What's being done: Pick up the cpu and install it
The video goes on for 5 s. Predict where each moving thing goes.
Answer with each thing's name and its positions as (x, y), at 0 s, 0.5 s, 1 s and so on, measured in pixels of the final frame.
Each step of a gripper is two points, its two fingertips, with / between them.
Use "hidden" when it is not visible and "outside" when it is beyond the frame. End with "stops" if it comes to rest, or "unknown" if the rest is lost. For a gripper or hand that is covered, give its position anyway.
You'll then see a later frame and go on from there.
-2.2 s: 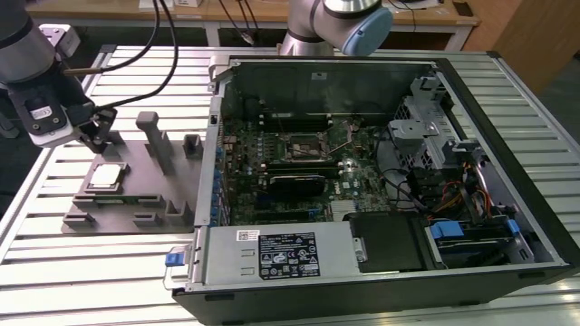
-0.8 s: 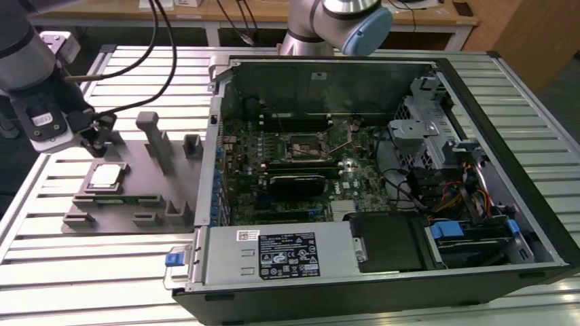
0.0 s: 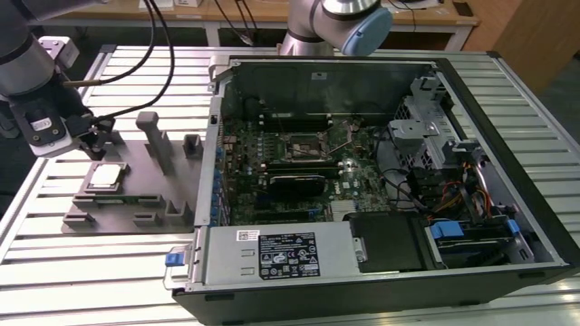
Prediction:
gripper: (103, 160)/(103, 160) (104, 162)/(103, 162) (104, 166)/(104, 166) (104, 168)/(104, 168) (105, 171)/(105, 171) (106, 173)/(105, 173) (106, 175)/(106, 175) (108, 175)/(108, 175) (109, 176)/(109, 176) (110, 176)/(108, 176) (115, 176)/(103, 175)

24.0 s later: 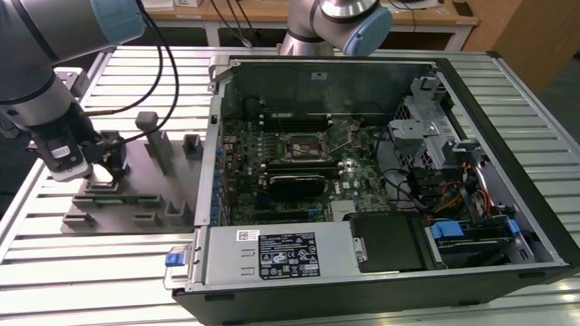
silver square CPU: (102, 174) (100, 171) (98, 169) (96, 167) (94, 164) (92, 162) (89, 159) (87, 157) (85, 155) (83, 152) (81, 150)
gripper: (120, 178)/(95, 177) (119, 176)/(94, 175) (117, 173)/(92, 173) (115, 170)/(90, 170) (114, 168)/(88, 168) (112, 166)/(86, 165) (111, 164)/(84, 163) (109, 161)/(83, 161) (108, 159)/(81, 159) (106, 157)/(79, 156) (105, 155)/(77, 154)

